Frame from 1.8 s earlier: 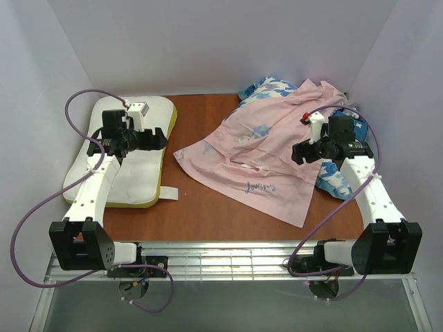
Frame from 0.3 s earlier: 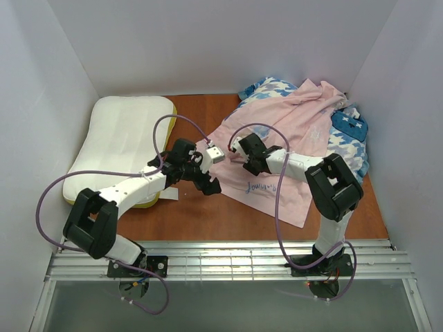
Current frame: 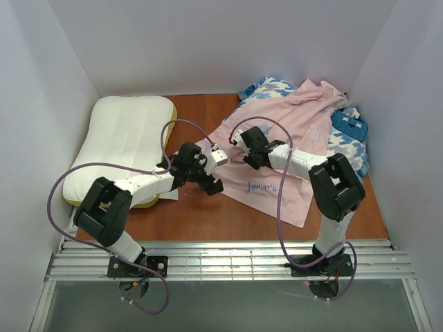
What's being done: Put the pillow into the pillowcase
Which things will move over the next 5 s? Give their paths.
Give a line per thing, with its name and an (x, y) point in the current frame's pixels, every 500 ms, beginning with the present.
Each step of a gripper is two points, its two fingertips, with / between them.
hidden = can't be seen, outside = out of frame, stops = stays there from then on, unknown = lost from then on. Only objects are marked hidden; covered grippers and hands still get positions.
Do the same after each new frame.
white pillow with yellow edge: (123, 152) (123, 152) (120, 149) (122, 148) (127, 153) (181, 178) (206, 199) (205, 186) (205, 175) (208, 174) (210, 172)
left gripper: (222, 191)/(220, 181) (186, 124)/(189, 107) (137, 126)/(137, 111) (136, 128)/(137, 117) (141, 131)/(141, 126) (186, 174)/(187, 172) (215, 198)/(217, 196) (218, 179)/(221, 176) (221, 164)/(225, 160) stops
right gripper: (251, 167)/(244, 160) (270, 131)/(267, 128) (266, 142)/(263, 140) (266, 144)/(263, 141) (266, 145)/(263, 142) (264, 138)/(261, 136) (271, 132)/(268, 129) (267, 136)/(264, 132) (263, 141)/(260, 138) (279, 158)/(274, 150) (291, 171)/(285, 159)

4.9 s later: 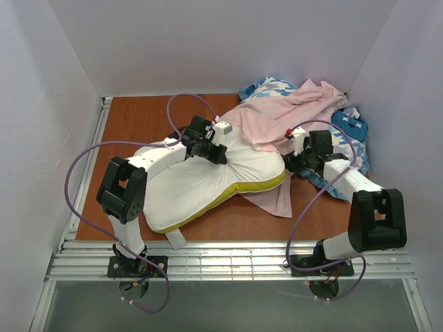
white pillow with yellow edge: (210, 173) (210, 168) (210, 164) (210, 159) (209, 159) (208, 159) (208, 162) (210, 163) (207, 163) (200, 163) (194, 162)
pink pillowcase: (266, 144) (266, 142) (266, 140) (266, 138) (264, 132) (263, 125) (262, 125) (262, 126) (257, 126) (242, 128) (228, 129)
left gripper: (224, 164)/(227, 160) (227, 159)/(229, 155) (229, 154)/(231, 150) (231, 149)/(233, 145) (223, 146)/(225, 142) (216, 142)/(216, 138) (216, 149)/(217, 145) (220, 152)/(221, 148) (217, 150)/(217, 147) (206, 148)/(206, 144) (194, 145)/(194, 141)
right gripper: (292, 172)/(286, 160) (284, 167)/(279, 158) (277, 162)/(272, 156) (269, 157)/(266, 154) (255, 160)/(252, 157) (242, 164)/(239, 161) (244, 153)/(239, 148) (246, 148)/(239, 140) (241, 149)/(236, 144) (225, 161)/(221, 157) (209, 173)/(206, 170)

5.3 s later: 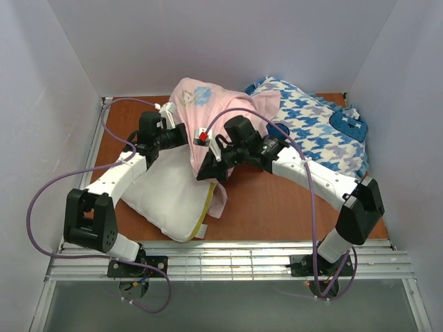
white pillow with yellow edge: (190, 162) (190, 190) (190, 190) (190, 190) (190, 191) (193, 187) (197, 182) (197, 182) (198, 181) (204, 174) (197, 157)
pink pillowcase: (219, 130) (232, 151) (230, 153) (233, 154) (233, 154) (235, 153) (237, 152) (240, 150) (240, 150) (237, 148) (214, 127)
left gripper: (188, 143)/(187, 139) (199, 160)/(190, 145) (166, 173)/(163, 158) (167, 178)/(165, 163) (165, 178)/(164, 170) (168, 168)/(169, 164) (174, 155)/(177, 152) (177, 156)/(180, 152) (180, 154)/(182, 151) (184, 146)/(186, 143) (166, 142)/(166, 138)
right gripper: (199, 180)/(197, 178) (222, 196)/(219, 194) (220, 199)/(217, 196) (216, 147)/(213, 144) (219, 142)/(210, 140) (215, 136)/(204, 134) (207, 130)/(196, 126) (200, 135)/(190, 129) (196, 132)/(191, 128) (180, 125)/(177, 121) (166, 134)/(162, 132)

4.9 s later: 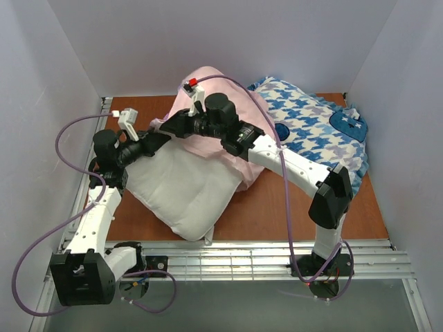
white pillow with yellow edge: (199, 156) (183, 165) (184, 165) (184, 164) (186, 159) (182, 152) (169, 137) (167, 138) (171, 150) (174, 159) (170, 159)
pink pillowcase: (217, 126) (190, 133) (189, 133) (189, 133) (193, 130) (194, 126) (191, 119) (187, 119) (183, 123) (179, 127) (176, 130)
left gripper: (169, 140)/(170, 136) (148, 156)/(138, 146) (197, 183)/(205, 170) (221, 199)/(230, 184) (209, 172)/(212, 165) (194, 149)/(195, 146) (172, 123)/(172, 119) (168, 126)/(168, 123) (177, 149)/(178, 146) (185, 169)/(185, 165) (184, 173)/(184, 170)
right gripper: (162, 131)/(159, 128) (194, 158)/(179, 156) (248, 180)/(238, 178) (248, 181)/(239, 178) (242, 176)/(232, 172) (228, 160)/(219, 157) (207, 134)/(203, 131) (205, 131)/(200, 128) (215, 144)/(207, 141) (223, 160)/(212, 157) (223, 184)/(212, 182)

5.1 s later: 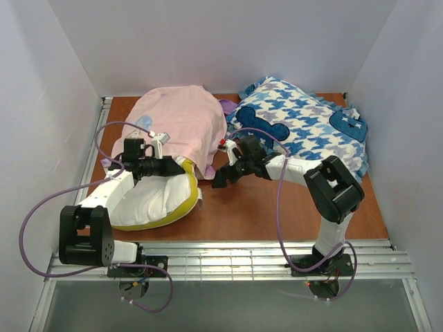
white pillow with yellow edge: (170, 159) (171, 156) (183, 152) (183, 157) (183, 159) (183, 159) (184, 159) (196, 156) (200, 154) (201, 150) (196, 146)
pink pillowcase: (176, 130) (178, 128) (193, 142) (195, 144) (195, 146) (195, 146) (196, 145) (202, 142) (202, 142) (196, 145) (195, 141)
left gripper: (184, 174)/(184, 170) (184, 162)/(185, 159) (195, 172)/(198, 166) (188, 168)/(195, 160) (133, 158)/(126, 145) (115, 153)/(102, 141) (122, 160)/(109, 147) (146, 170)/(136, 157) (150, 181)/(147, 172) (144, 162)/(144, 159) (149, 182)/(148, 179)
right gripper: (223, 187)/(213, 185) (210, 181)/(202, 175) (218, 200)/(214, 198) (224, 205)/(222, 203) (237, 175)/(224, 177) (165, 179)/(151, 172) (172, 193)/(161, 186) (191, 179)/(187, 176) (196, 170)/(192, 167) (202, 162)/(198, 159) (193, 173)/(188, 168)

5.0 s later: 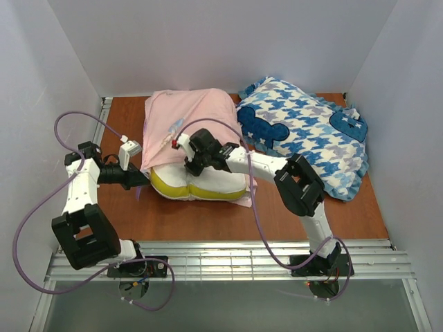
white pillow with yellow edge: (195, 145) (199, 132) (193, 143) (193, 145) (192, 145) (192, 145) (191, 144) (187, 141) (184, 138) (182, 138) (181, 140)
pink pillowcase: (195, 140) (195, 140) (189, 146) (189, 147) (188, 147) (188, 147) stops
left gripper: (150, 183)/(149, 181) (154, 188)/(153, 185) (155, 186)/(161, 181) (178, 186)/(192, 178) (209, 192)/(220, 185) (213, 192)/(225, 185) (214, 187)/(225, 181) (213, 178)/(221, 172) (211, 170)/(218, 164) (209, 165)/(214, 160) (206, 161)/(210, 157)
right gripper: (192, 174)/(188, 169) (207, 159)/(202, 152) (208, 169)/(199, 164) (247, 176)/(237, 167) (258, 178)/(252, 167) (254, 175)/(249, 170) (253, 182)/(251, 179) (256, 186)/(254, 184) (259, 191)/(257, 188) (249, 191)/(243, 189) (235, 190)/(224, 188)

